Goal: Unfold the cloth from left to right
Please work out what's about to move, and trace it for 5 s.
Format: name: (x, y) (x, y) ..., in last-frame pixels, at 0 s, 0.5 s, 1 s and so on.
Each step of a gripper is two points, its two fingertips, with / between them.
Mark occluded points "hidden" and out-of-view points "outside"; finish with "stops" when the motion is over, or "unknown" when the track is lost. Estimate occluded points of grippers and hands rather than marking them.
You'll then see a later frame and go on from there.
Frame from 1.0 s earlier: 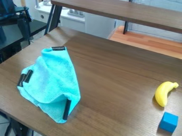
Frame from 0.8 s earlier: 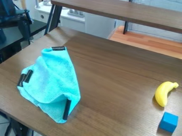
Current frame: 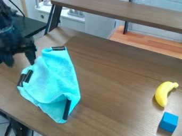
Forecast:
turquoise cloth: (52, 84) (52, 84) (52, 84) (52, 84) (52, 84) (52, 84) (52, 84) (54, 84) (55, 83) (56, 84) (61, 84)
black robot gripper: (11, 67)/(32, 65) (13, 73)/(34, 72) (14, 79)/(34, 77) (15, 80)/(36, 79) (18, 79)/(38, 79) (21, 79)/(38, 79) (24, 80)/(35, 80) (29, 76)/(34, 76) (33, 66)/(36, 66) (53, 59)/(56, 59) (78, 55)/(82, 56)

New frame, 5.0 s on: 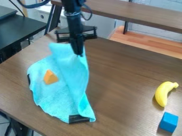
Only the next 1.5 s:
turquoise cloth: (61, 84) (68, 80) (71, 81) (75, 83)
black robot gripper: (78, 55)/(82, 56) (90, 40)/(93, 39) (100, 40)/(103, 38) (91, 51)/(107, 46)

